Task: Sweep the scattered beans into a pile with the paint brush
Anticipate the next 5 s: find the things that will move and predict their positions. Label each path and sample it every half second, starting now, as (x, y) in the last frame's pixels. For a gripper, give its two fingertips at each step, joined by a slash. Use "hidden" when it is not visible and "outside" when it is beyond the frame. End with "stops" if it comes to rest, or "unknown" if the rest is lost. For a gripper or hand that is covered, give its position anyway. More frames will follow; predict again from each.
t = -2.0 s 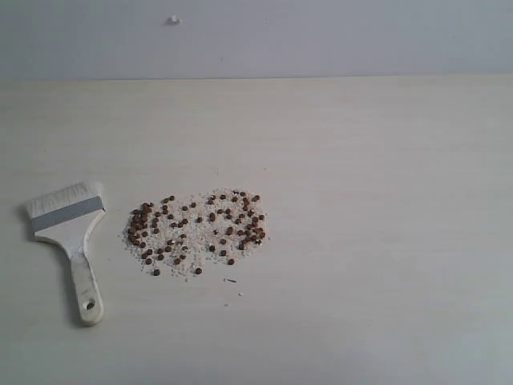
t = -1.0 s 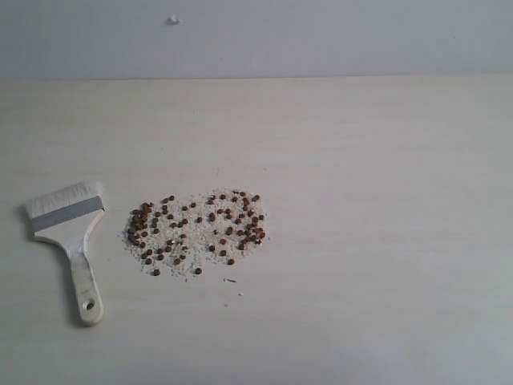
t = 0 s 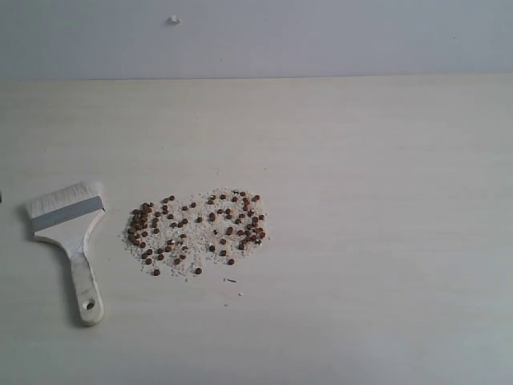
white paint brush: (73, 242) (73, 242) (73, 242) (73, 242) (73, 242) (73, 242) (73, 242) (74, 244) (88, 221) (90, 209) (93, 196)
robot's left gripper: outside (1, 249)/(65, 226) (37, 275)/(94, 256) (49, 276)/(101, 257) (54, 275)/(105, 256) (57, 278)/(109, 260) (56, 280)/(107, 262) (68, 275)/(95, 266) (75, 245)/(101, 239) (65, 231)/(93, 229) (82, 181)/(108, 182)

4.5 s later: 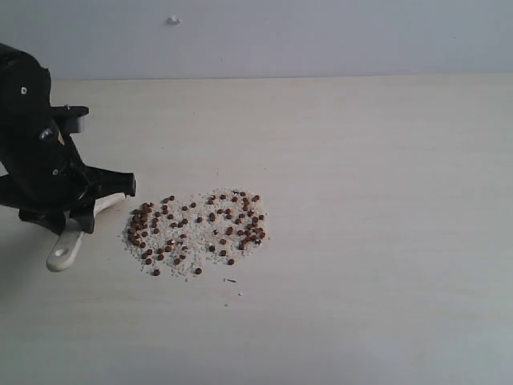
white paint brush: (90, 209) (93, 196) (96, 184) (96, 182) (96, 182) (97, 183) (99, 185) (101, 187) (104, 190) (111, 193) (107, 196)
robot's left gripper: (65, 231)/(93, 229) (82, 181)/(108, 182) (75, 182)/(102, 183) (64, 193)/(91, 196) (60, 194)/(87, 197) (70, 180)/(97, 184) (73, 179)/(99, 183) (79, 185)/(105, 189) (83, 187)/(109, 190) (91, 189)/(116, 192) (89, 192)/(114, 195)
robot's right gripper: outside outside outside outside (497, 153)/(498, 152) (299, 217)/(299, 217) (125, 226)/(132, 182) (90, 252)/(96, 200) (81, 241)/(86, 187) (70, 235)/(75, 180) (80, 240)/(82, 186)

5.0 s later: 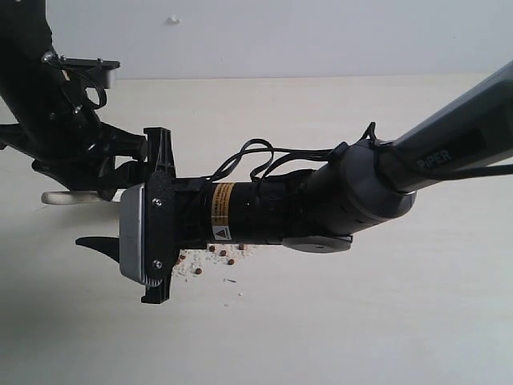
white paint brush: (107, 196) (105, 194) (103, 192) (100, 190) (102, 188) (106, 186) (110, 177) (119, 130) (150, 91) (193, 99) (219, 103)
robot's left gripper: (89, 192)/(114, 195) (91, 192)/(116, 195) (75, 188)/(100, 189) (79, 187)/(103, 188) (80, 185)/(104, 186) (87, 182)/(111, 182) (97, 172)/(120, 172) (45, 29)/(109, 24) outside outside (141, 19)/(154, 29)
robot's right gripper: (80, 240)/(82, 186) (83, 240)/(87, 186) (118, 240)/(123, 193) (145, 215)/(154, 173) (119, 202)/(132, 162) (109, 203)/(119, 175) (115, 192)/(119, 180) (101, 142)/(105, 131) (146, 83)/(153, 76) (199, 84)/(203, 83) (199, 90)/(202, 89)

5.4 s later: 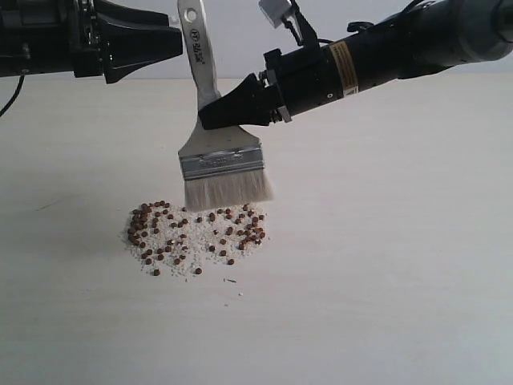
white paint brush: (216, 124) (198, 136) (195, 141) (190, 135) (180, 129) (182, 133) (183, 137) (213, 122) (285, 80) (357, 37) (361, 23)
robot's left gripper: (173, 24)/(185, 42) (173, 24)/(185, 42) (177, 28)/(181, 35) (177, 23)/(180, 27) (179, 29)/(181, 31) (182, 31)/(184, 33) (187, 35)/(189, 36) (180, 29)/(192, 40) (133, 46)/(133, 46) (25, 78)/(26, 78) outside
robot's right gripper: (201, 120)/(204, 119) (183, 132)/(186, 130) (179, 139)/(182, 137) (174, 130)/(177, 127) (161, 91)/(168, 88) (159, 83)/(165, 79) (161, 92)/(166, 88) (166, 91)/(168, 90) outside outside outside

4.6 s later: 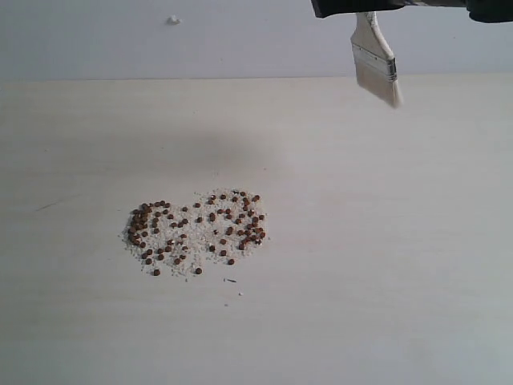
white paint brush: (371, 28) (358, 21) (345, 15) (343, 11) (384, 16) (364, 77) (373, 111) (374, 123) (389, 105) (361, 154) (284, 163)
robot's right gripper: outside outside outside outside outside (303, 52)/(307, 42) (346, 66)/(355, 59) (353, 83)/(360, 77) (363, 63)/(372, 58) (351, 117)/(361, 113) (261, 131)/(269, 128)

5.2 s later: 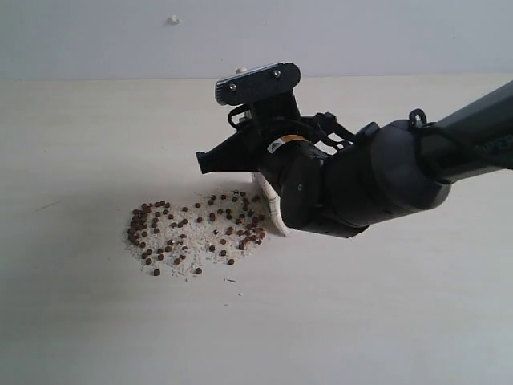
white paint brush: (262, 160) (249, 134) (205, 137) (133, 167) (137, 184) (163, 188) (167, 193) (129, 212) (152, 198) (175, 184) (179, 133)
brown beans with white grains: (195, 230) (191, 232) (189, 233) (189, 233) (192, 233) (198, 233) (205, 235) (207, 234) (212, 231) (217, 229) (219, 228)
robot's right gripper: (246, 129)/(254, 126) (222, 121)/(231, 118) (195, 82)/(205, 81) (142, 112)/(151, 114) (130, 142)/(138, 143) (183, 139)/(192, 141) (177, 118)/(186, 119) (111, 174)/(121, 173) (147, 163)/(156, 161) (173, 143)/(182, 141) (118, 73)/(125, 63)

